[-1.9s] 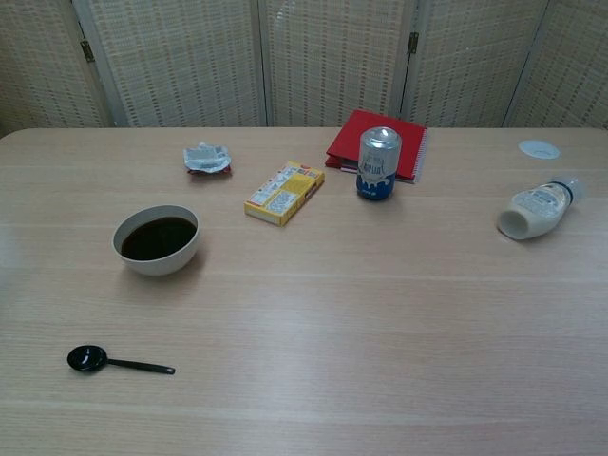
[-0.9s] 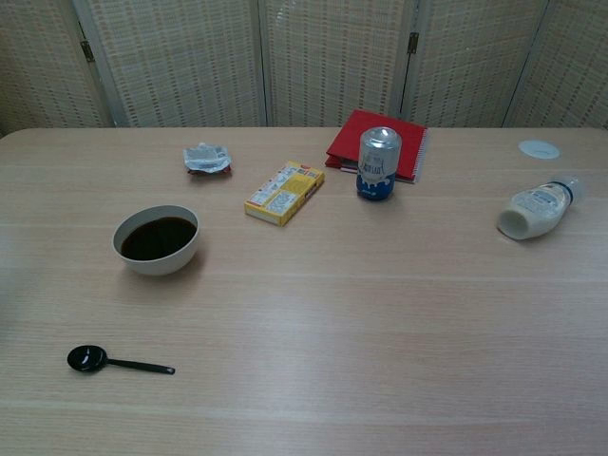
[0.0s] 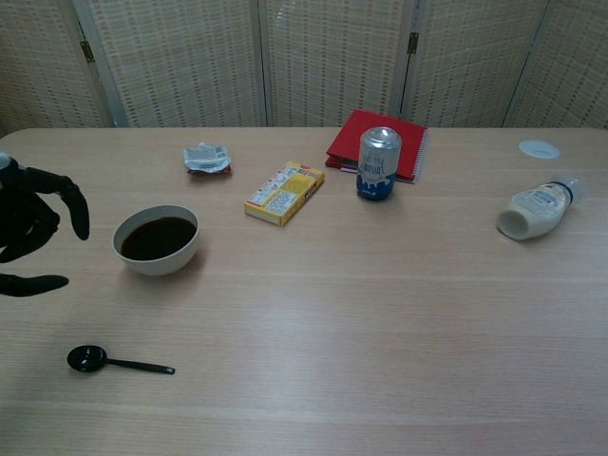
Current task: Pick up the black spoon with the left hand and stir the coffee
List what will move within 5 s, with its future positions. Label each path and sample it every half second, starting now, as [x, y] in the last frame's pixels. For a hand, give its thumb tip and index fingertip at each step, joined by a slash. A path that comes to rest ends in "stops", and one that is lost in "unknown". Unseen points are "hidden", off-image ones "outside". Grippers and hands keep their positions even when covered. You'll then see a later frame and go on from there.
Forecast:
black plastic spoon: [116, 362] [116, 362] [116, 362] [116, 362] [116, 362] [116, 362] [116, 362] [117, 362] [114, 360] [108, 356] [108, 331]
left robot hand: [67, 281]/[84, 238] [119, 343]/[134, 305] [122, 370]/[138, 334] [133, 372]/[147, 348] [134, 370]/[145, 351] [138, 373]/[146, 358] [141, 374]/[148, 360] [141, 376]/[145, 365] [137, 375]/[140, 367] [131, 372]/[134, 364] [130, 344]/[134, 336]

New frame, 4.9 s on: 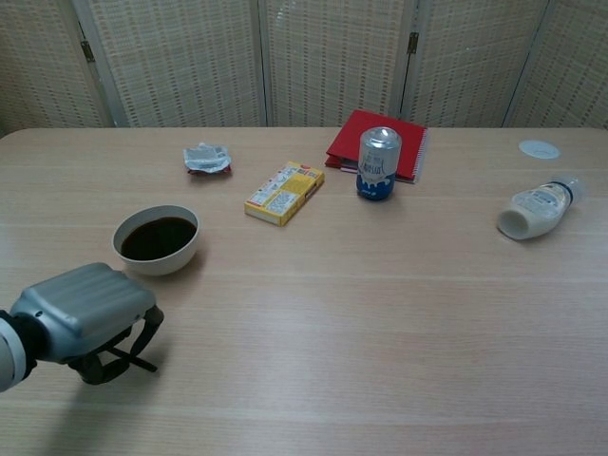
black plastic spoon: [105, 347] [120, 269] [146, 215] [171, 212] [158, 225] [163, 233] [162, 226] [163, 229] [171, 227] [158, 227] [172, 234]
left robot hand: [128, 363]/[132, 355] [139, 268]/[142, 260] [162, 204]/[163, 195] [187, 200]/[187, 192] [176, 214]/[176, 207] [183, 223]/[181, 215] [182, 215]/[182, 208] [183, 219]/[182, 212] [191, 218]/[189, 211] [178, 217]/[177, 210] [193, 227]/[192, 220]

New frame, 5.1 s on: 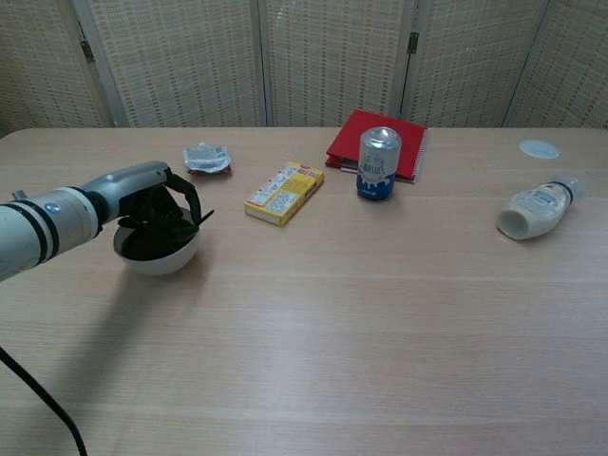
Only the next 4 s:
black plastic spoon: [177, 236] [163, 222] [153, 232] [173, 226] [154, 234] [174, 233] [156, 230] [173, 233] [163, 227]
left robot hand: [198, 229]/[197, 222] [183, 213]/[182, 206] [176, 225]/[175, 217] [194, 218]/[194, 211] [177, 227]/[176, 219] [197, 226]/[196, 219] [178, 224]/[178, 217] [195, 228]/[195, 220] [185, 220]/[184, 213]

